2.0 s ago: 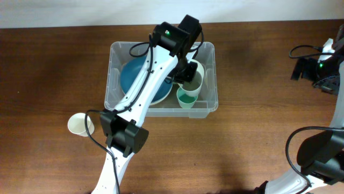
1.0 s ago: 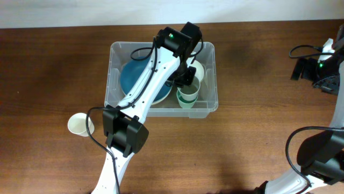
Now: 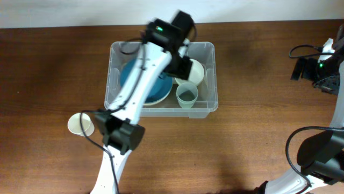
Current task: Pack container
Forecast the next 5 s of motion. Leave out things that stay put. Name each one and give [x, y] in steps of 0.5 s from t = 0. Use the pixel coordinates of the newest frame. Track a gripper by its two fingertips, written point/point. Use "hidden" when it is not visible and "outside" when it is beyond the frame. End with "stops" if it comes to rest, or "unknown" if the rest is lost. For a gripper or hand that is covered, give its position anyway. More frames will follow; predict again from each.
cream cup: [81, 124] [81, 124] [81, 124] [81, 124] [83, 124] [84, 123] [132, 90] [165, 73] [176, 79] [188, 85] [187, 88]
robot's left gripper: [164, 73]/[185, 77] [93, 67]/[124, 62] [49, 127]/[75, 106] [62, 143]/[82, 121] [73, 145]/[86, 131] [79, 134]/[80, 133] [61, 62]/[61, 62] [174, 75]/[175, 75] [179, 80]/[179, 80] [180, 84]/[180, 84] [179, 86]/[179, 86]

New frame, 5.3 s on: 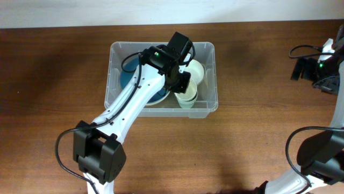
robot's left gripper: [176, 86]/[180, 87] [164, 81]/[190, 88] [106, 80]/[137, 78] [82, 103]/[119, 95] [77, 111]/[115, 102] [84, 111]/[121, 106] [98, 100]/[130, 105] [100, 113]/[130, 123] [94, 113]/[128, 123] [91, 114]/[125, 122] [97, 121]/[127, 125]

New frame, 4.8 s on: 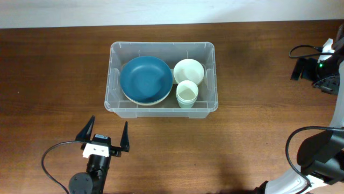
robot's right gripper: [293, 78]/[321, 88] [293, 78]/[321, 88] [293, 78]/[321, 88] [293, 78]/[321, 88] [296, 75]/[325, 86] [289, 87]/[327, 93] [258, 107]/[294, 103] [244, 112]/[277, 104] [249, 113]/[283, 107] [246, 113]/[277, 109] [239, 118]/[267, 116]

